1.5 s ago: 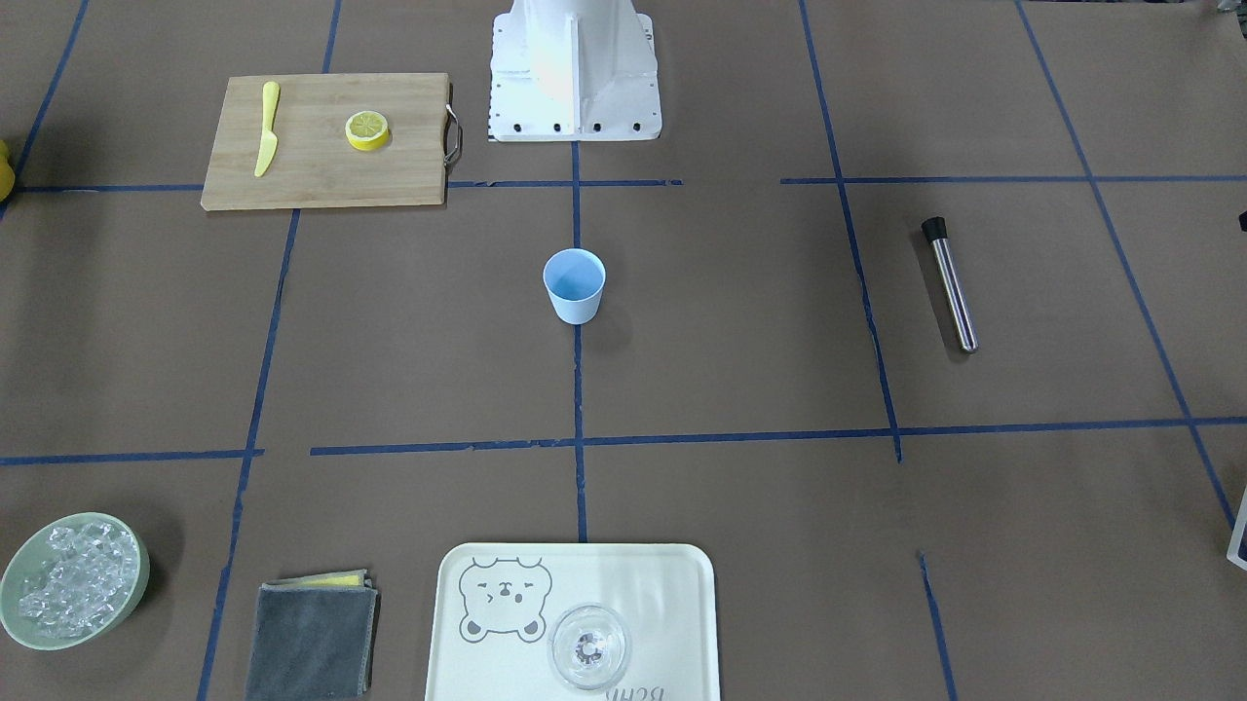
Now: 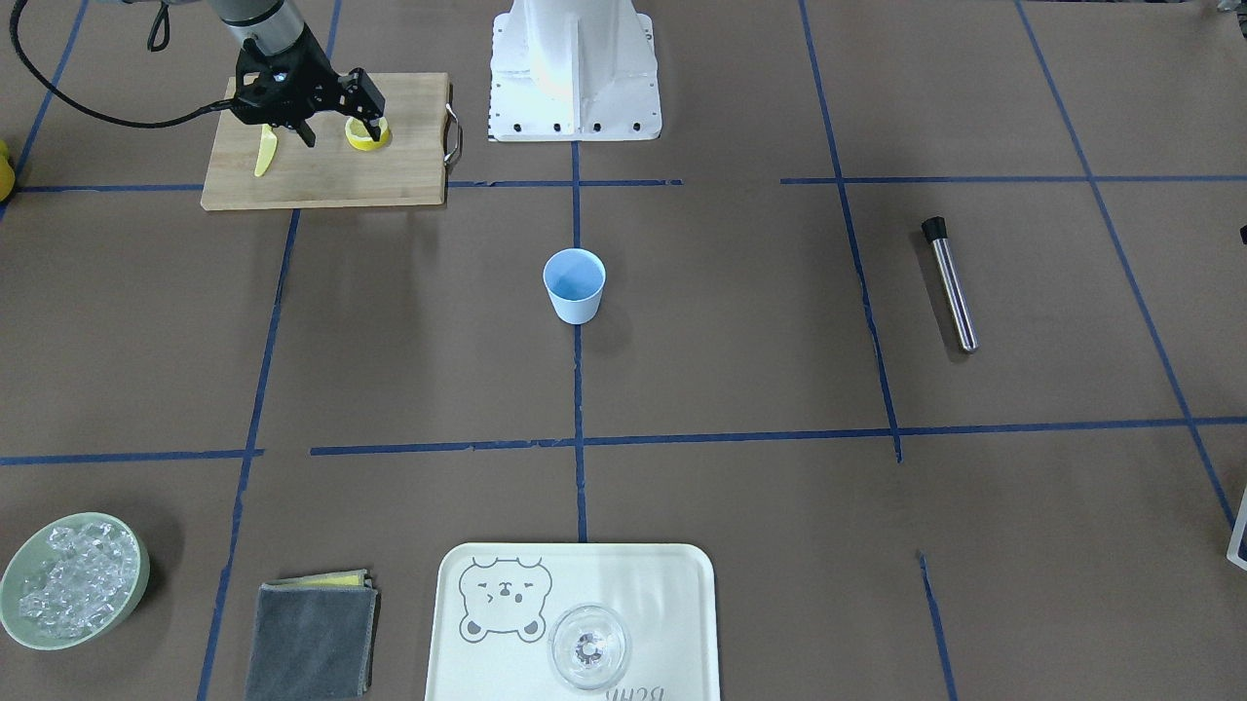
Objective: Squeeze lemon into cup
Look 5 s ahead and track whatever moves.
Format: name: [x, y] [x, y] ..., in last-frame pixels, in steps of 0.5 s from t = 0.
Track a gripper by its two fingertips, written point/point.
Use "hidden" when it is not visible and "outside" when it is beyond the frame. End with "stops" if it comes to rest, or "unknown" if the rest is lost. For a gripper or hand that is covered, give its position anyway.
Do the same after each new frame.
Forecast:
lemon slice: [366, 127] [366, 127] [366, 127] [366, 127] [366, 127] [366, 126] [362, 123] [359, 121] [356, 120] [375, 131] [438, 169]
robot's right gripper: [374, 139]/[314, 144] [393, 125]/[335, 129] [390, 131]/[333, 134] [391, 130]/[334, 133] [391, 128]/[336, 130] [389, 129]/[340, 132] [386, 131]/[343, 133] [380, 132]/[351, 134] [378, 128]/[349, 130] [383, 131]/[354, 133] [432, 154]/[402, 156]

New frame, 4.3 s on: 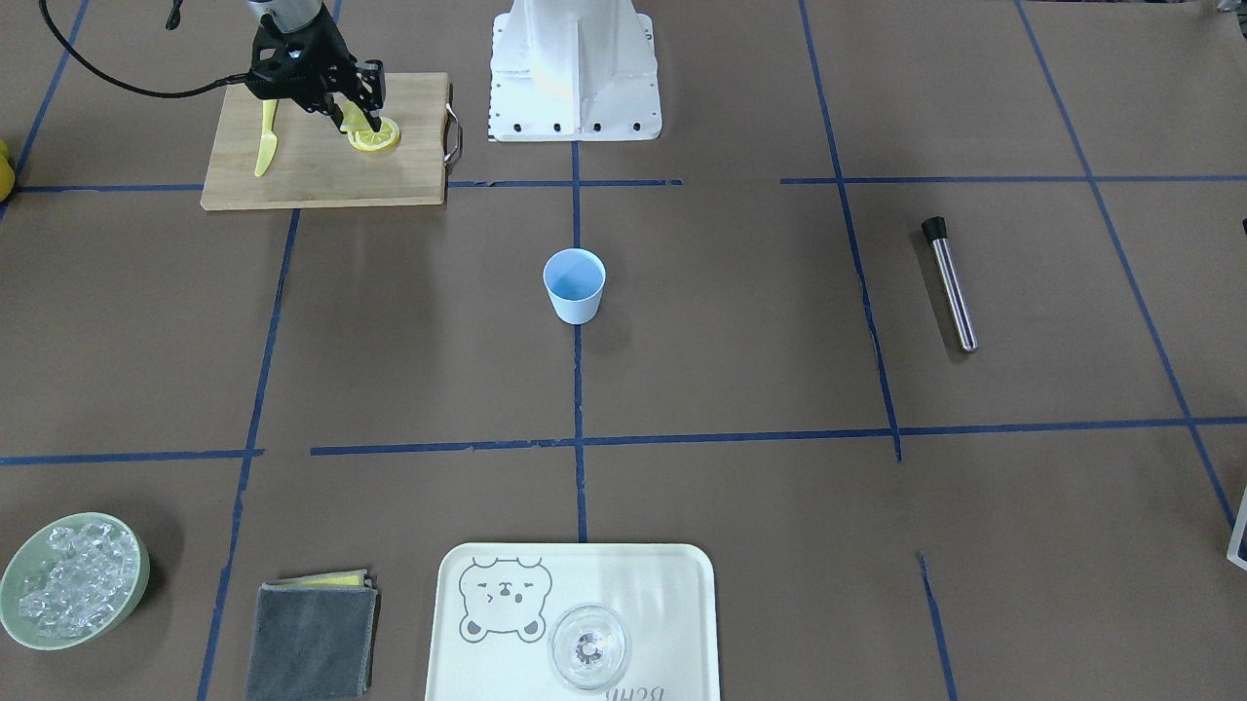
lemon slice: [355, 119] [417, 157] [480, 195] [528, 226] [559, 250] [568, 266] [572, 280] [575, 290] stops
robot's left gripper: outside outside outside outside outside/[1245, 214] outside/[1245, 214] outside/[1241, 214] [1218, 265]/[1145, 240] [1080, 290]/[1013, 279] [1024, 305]/[966, 300] [1003, 315]/[949, 310]
robot's right gripper: [376, 129]/[347, 131] [412, 141]/[382, 144] [495, 199]/[464, 198] [563, 251]/[526, 247] [585, 267]/[548, 261] [592, 272]/[549, 265] [602, 265]/[538, 256] [522, 234]/[459, 226] [404, 228]/[338, 222] [375, 230]/[309, 227] [374, 230]/[308, 227]

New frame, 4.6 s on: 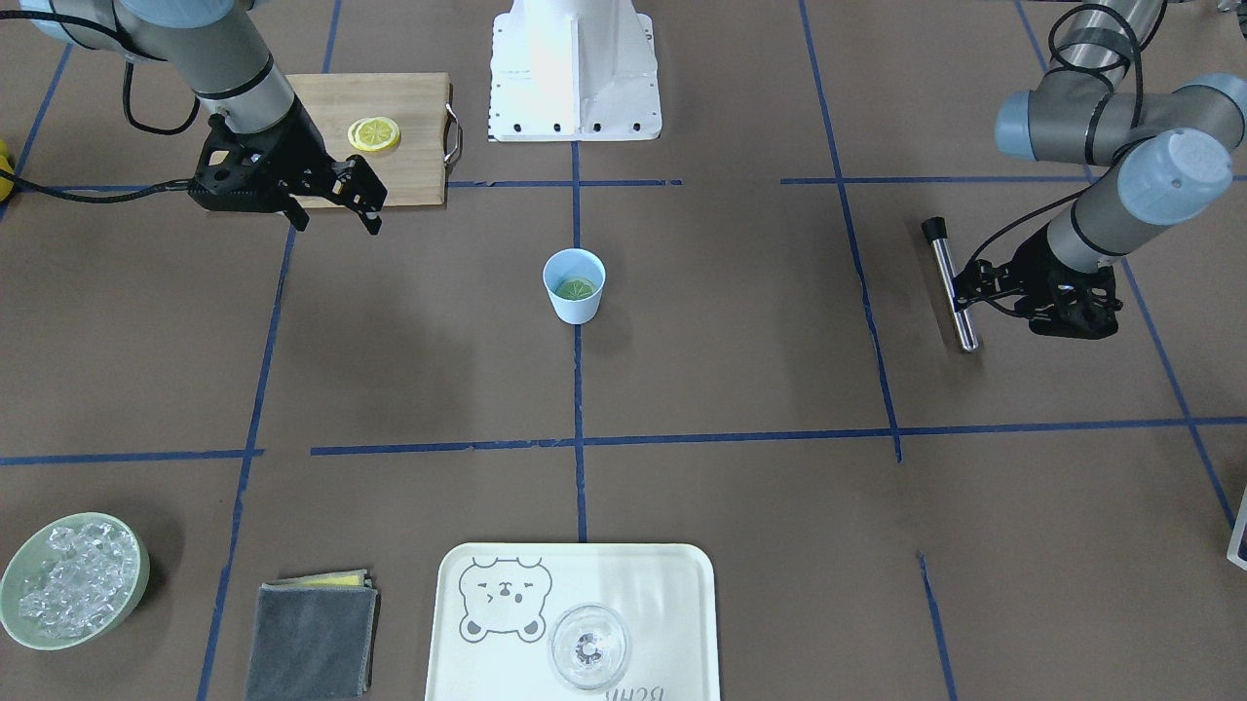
steel muddler with black tip: [949, 284] [949, 284] [949, 284] [950, 285] [952, 286] [942, 274] [909, 252] [796, 245] [682, 238] [601, 236] [585, 243]
robot's left gripper: [1015, 308]/[958, 303] [1000, 315]/[948, 310] [991, 315]/[942, 310] [982, 316]/[935, 311] [964, 318]/[942, 315] [965, 321]/[944, 317] [918, 281]/[896, 273] [778, 252]/[755, 238] [648, 230]/[626, 212] [597, 237]/[574, 221] [571, 235]/[549, 220]
robot's right gripper: [375, 230]/[308, 227] [375, 230]/[308, 227] [375, 231]/[308, 228] [376, 230]/[309, 227] [376, 228]/[310, 225] [379, 224]/[313, 221] [378, 224]/[312, 221] [374, 226]/[308, 222] [342, 240]/[274, 235] [271, 257]/[197, 254] [199, 260]/[122, 262]

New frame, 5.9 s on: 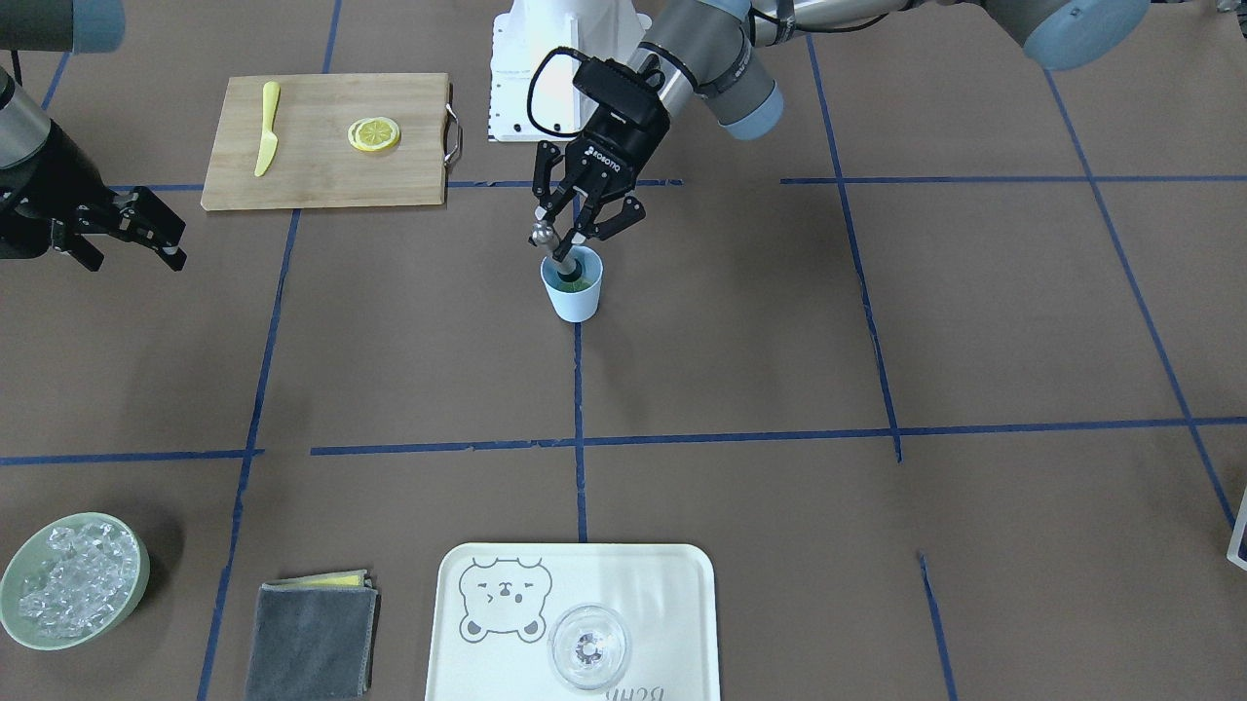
steel muddler with black tip: [557, 255] [552, 248] [547, 241] [558, 217] [657, 224] [802, 252] [932, 278] [957, 293] [970, 302] stops
robot's left gripper: [552, 256]/[532, 243] [554, 265]/[535, 252] [546, 255]/[527, 241] [533, 217]/[513, 200] [652, 243]/[629, 226] [836, 285]/[811, 276] [952, 313]/[930, 313] [979, 331]/[958, 332] [985, 335]/[965, 335] [990, 332]/[969, 333] [1003, 330]/[958, 333]
robot's right gripper: [180, 264]/[103, 265] [180, 265]/[103, 266] [181, 265]/[104, 265] [181, 262]/[104, 262] [178, 259]/[101, 260] [163, 261]/[85, 262] [136, 266]/[56, 265] [96, 275]/[15, 275] stops

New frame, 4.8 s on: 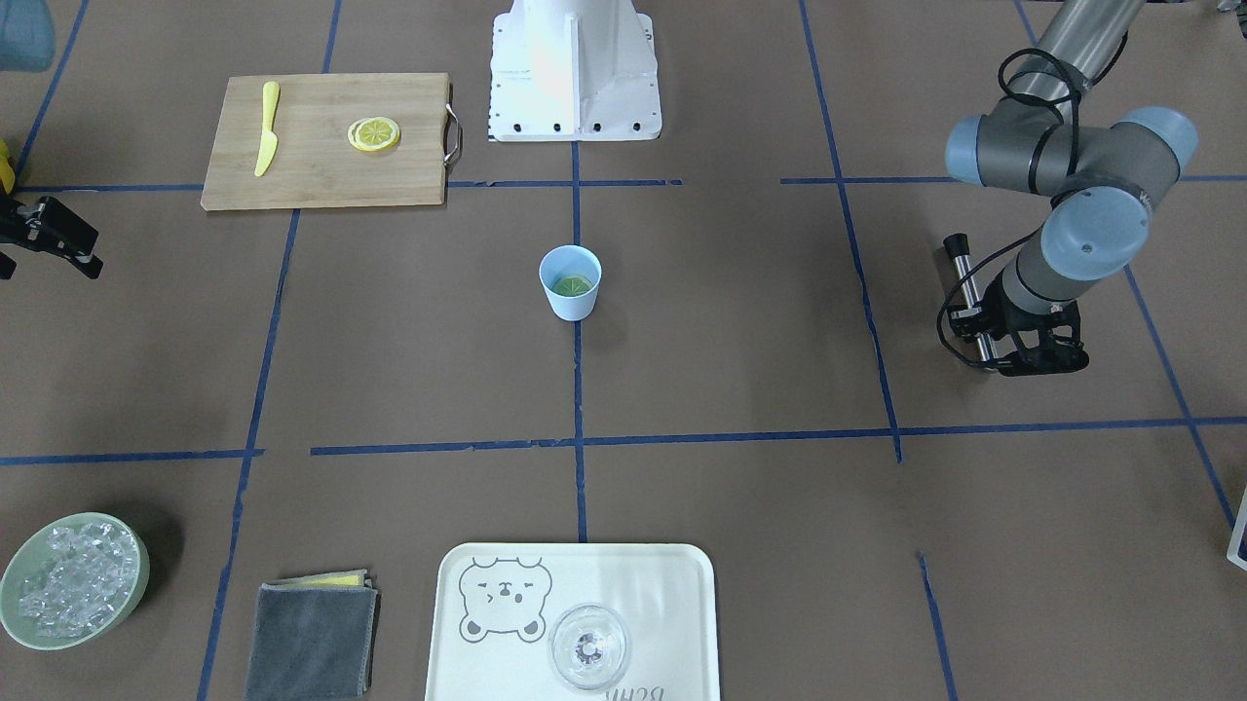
robot's left gripper: [991, 332]/[968, 333] [1023, 332]/[957, 334] [1193, 328]/[1112, 318] outside outside outside/[1240, 224] outside/[1233, 223] outside/[1239, 227] outside/[1238, 223] outside outside
robot's right gripper: [96, 272]/[16, 273] [93, 272]/[13, 273] outside outside outside outside stops

